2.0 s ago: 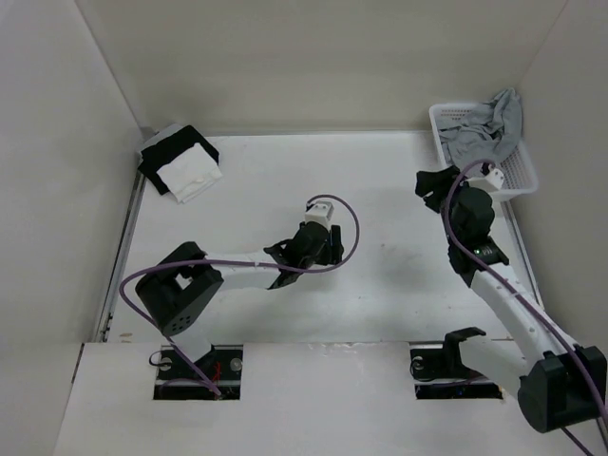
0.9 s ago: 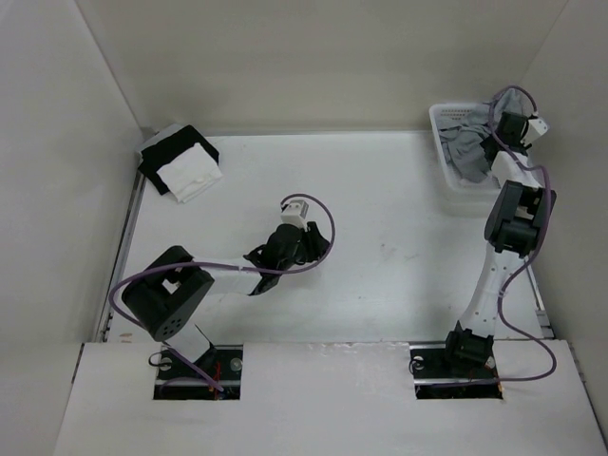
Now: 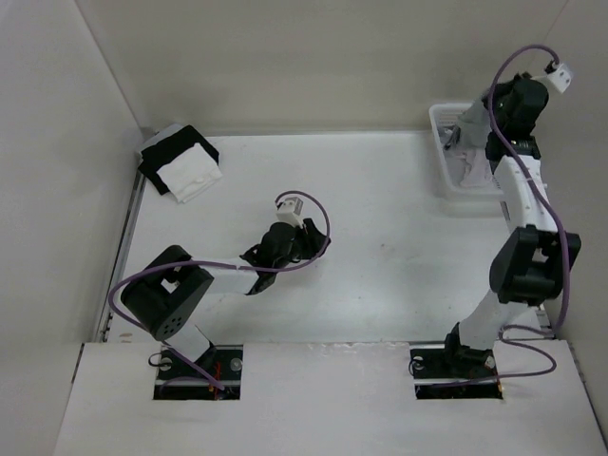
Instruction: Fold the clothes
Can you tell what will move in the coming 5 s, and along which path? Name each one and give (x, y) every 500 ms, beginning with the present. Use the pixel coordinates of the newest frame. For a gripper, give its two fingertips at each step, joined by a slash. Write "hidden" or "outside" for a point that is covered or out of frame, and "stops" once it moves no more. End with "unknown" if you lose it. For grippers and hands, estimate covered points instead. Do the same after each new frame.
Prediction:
gray tank top: (481, 122) (413, 148) (340, 254) (340, 254) (340, 254) (325, 243) (305, 223) (349, 242) (343, 233) (340, 233) (333, 233)
robot's left gripper: (319, 239)/(329, 239) (285, 216)/(295, 213) (258, 238)/(268, 233) (289, 278)/(303, 280) (300, 279)/(306, 280) (275, 200)/(277, 200) (186, 146)/(189, 146) (230, 106)/(233, 105) (283, 207)/(293, 206) (285, 286)/(297, 288) (291, 292)/(297, 292)
robot's right gripper: (499, 83)/(499, 83) (458, 69)/(458, 69) (355, 191)/(362, 196) (333, 302)/(346, 302) (333, 323)/(337, 323) (364, 239)/(364, 239) (412, 152)/(412, 152) (366, 91)/(366, 91) (353, 98)/(354, 98) (344, 174)/(344, 174) (353, 244)/(358, 245)

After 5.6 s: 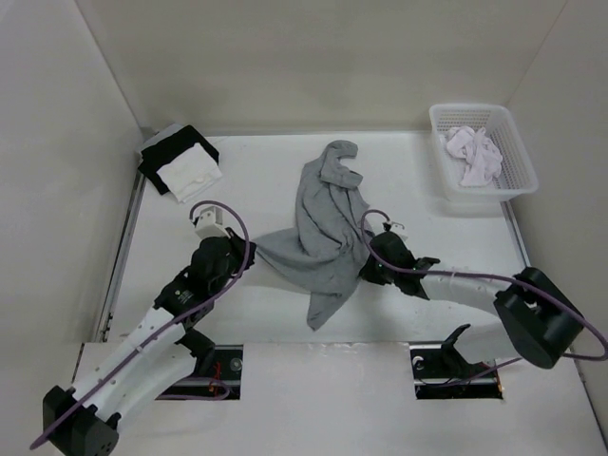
gray tank top: (325, 234) (311, 234) (309, 233) (309, 230) (309, 224) (299, 190) (304, 195) (311, 211) (309, 215) (308, 218) (312, 213)
robot's left gripper: (251, 244)/(253, 243) (224, 248)/(226, 247) (234, 253)/(236, 252) (236, 250)/(238, 249) (236, 236)/(238, 235) (96, 124)/(97, 124) (180, 86)/(182, 84) (203, 48)/(205, 46) (187, 108)/(189, 107) (220, 248)/(222, 246) (231, 241)/(233, 239)
robot's right gripper: (361, 272)/(361, 272) (371, 206)/(379, 209) (356, 281)/(365, 283) (363, 285)/(369, 286) (363, 262)/(363, 262) (529, 94)/(529, 94) (408, 54)/(408, 54) (403, 20)/(403, 20) (423, 118)/(423, 118) (371, 304)/(371, 304) (383, 273)/(383, 273)

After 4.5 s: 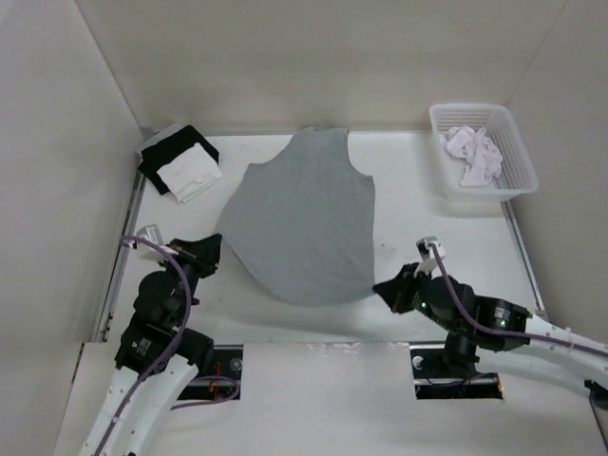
gray tank top: (308, 219) (312, 213) (316, 207) (316, 188) (316, 187) (316, 187) (314, 189) (310, 191) (310, 191) (304, 219) (305, 256)
robot's left gripper: (217, 234)/(219, 233) (224, 256)/(226, 254) (249, 140)/(251, 138) (237, 198)/(243, 192) (233, 232)/(239, 225) (240, 226)/(241, 224) (231, 232)/(232, 230) (227, 233)/(232, 225) (231, 229)/(232, 227) (218, 209)/(219, 207) (191, 200)/(192, 199)
robot's right gripper: (373, 285)/(373, 285) (374, 303)/(374, 303) (396, 160)/(396, 160) (380, 186)/(382, 187) (371, 240)/(379, 244) (379, 238)/(387, 245) (380, 231)/(386, 239) (376, 233)/(381, 240) (376, 239)/(377, 240) (380, 227)/(380, 227) (417, 223)/(417, 223)

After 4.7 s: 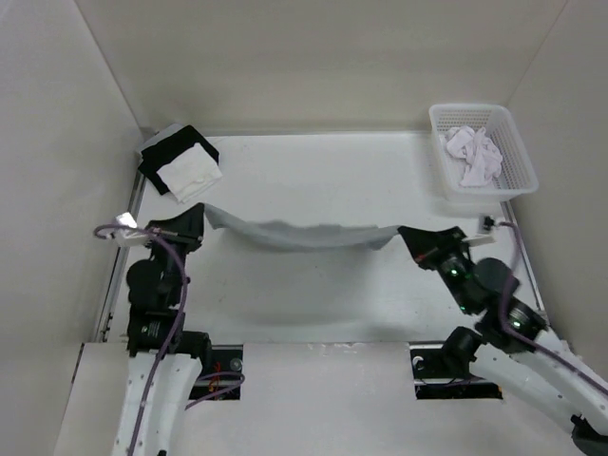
gray tank top: (300, 237) (308, 267) (315, 227) (319, 234) (323, 243) (323, 246) (320, 249) (316, 251) (312, 252) (306, 251) (301, 251)
robot's left gripper: (199, 204)/(201, 203) (208, 198)/(210, 197) (235, 176)/(236, 175) (227, 214)/(228, 212) (237, 253)/(238, 252) (228, 269)/(230, 267) (270, 252)/(274, 249) (261, 267)/(265, 264) (243, 260)/(249, 256) (259, 259)/(263, 254) (248, 253)/(252, 249)
robot's right gripper: (400, 226)/(400, 226) (406, 214)/(406, 214) (377, 169)/(377, 169) (402, 213)/(402, 213) (413, 233)/(413, 233) (409, 253)/(409, 253) (389, 250)/(389, 250) (364, 269)/(364, 269) (390, 252)/(398, 258) (396, 260)/(405, 268) (379, 262)/(388, 269)

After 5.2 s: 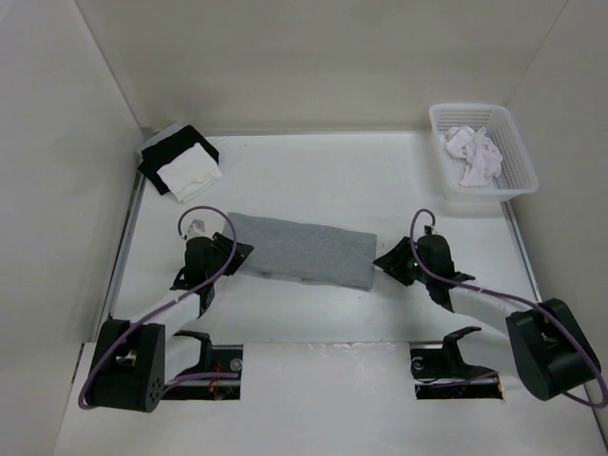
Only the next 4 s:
gray tank top: (301, 251) (319, 253) (324, 253) (303, 248) (294, 251) stops
robot's left gripper: (247, 251)/(251, 247) (249, 246)/(254, 241) (280, 252)/(287, 248) (253, 230)/(259, 226) (248, 235)/(254, 230) (272, 251)/(278, 248) (252, 247)/(260, 242) (233, 242)/(248, 235) (221, 252)/(235, 243)
robot's right gripper: (375, 262)/(383, 269) (369, 266)/(369, 266) (381, 242)/(381, 242) (292, 215)/(292, 215) (275, 237)/(280, 239) (307, 269)/(307, 269) (308, 260)/(317, 260) (376, 204)/(376, 204) (383, 217)/(392, 221)

